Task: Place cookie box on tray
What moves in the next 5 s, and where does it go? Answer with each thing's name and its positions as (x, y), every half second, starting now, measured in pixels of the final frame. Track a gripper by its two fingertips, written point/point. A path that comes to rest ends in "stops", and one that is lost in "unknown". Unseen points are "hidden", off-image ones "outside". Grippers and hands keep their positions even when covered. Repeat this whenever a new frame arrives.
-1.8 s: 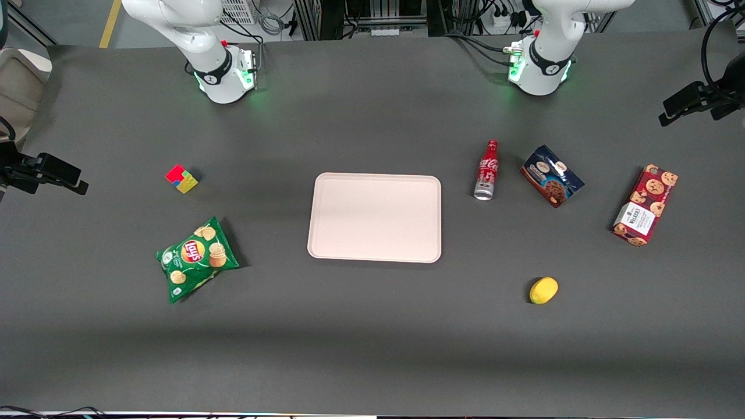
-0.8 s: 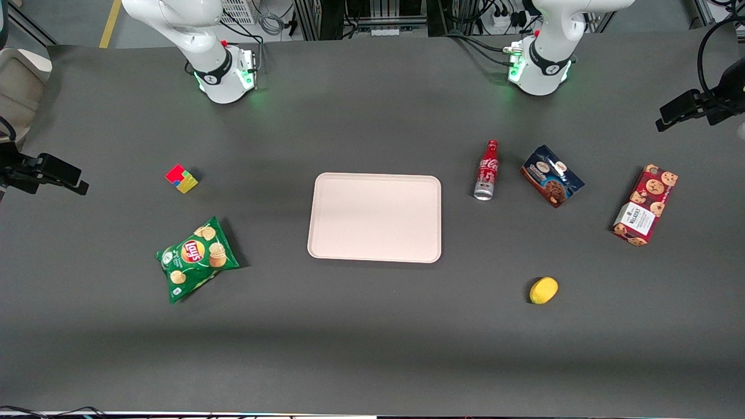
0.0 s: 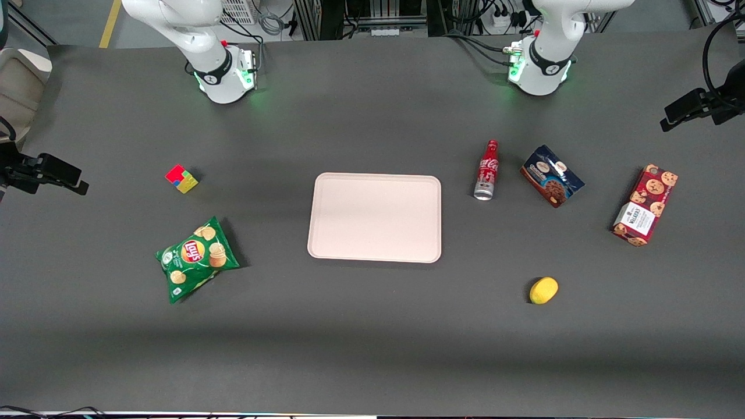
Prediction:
right gripper: (666, 112)/(662, 127) (671, 108)/(667, 122) (671, 106)/(667, 120) (658, 99)/(656, 114) (641, 100)/(641, 114) (644, 99)/(644, 114) (637, 105)/(637, 116) (602, 143)/(604, 151) (567, 169)/(571, 176) (554, 171)/(560, 179) (552, 173)/(561, 185)

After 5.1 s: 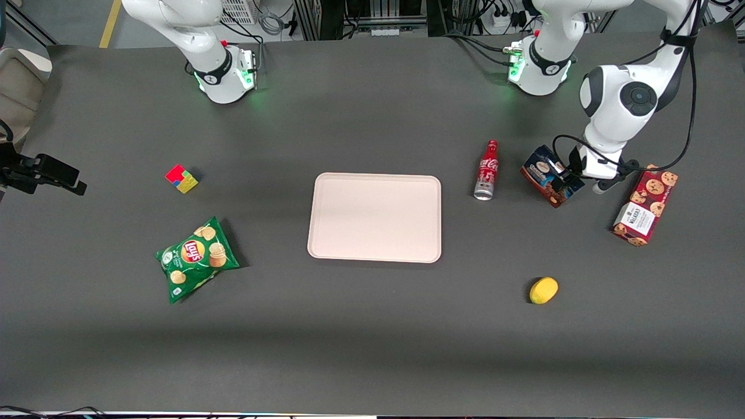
blue cookie box: (552, 176) (555, 178) (577, 173) (517, 135) (460, 173) (427, 202) (425, 217) (423, 225) stops
right gripper: (552, 173)/(561, 186) (554, 175)/(563, 186) (579, 172)/(587, 186) (512, 133)/(526, 137) (453, 173)/(469, 174) (419, 203)/(435, 202) (417, 218)/(433, 216) (417, 224)/(437, 222) (446, 213)/(466, 213) (536, 161)/(547, 173) (632, 107)/(636, 126)

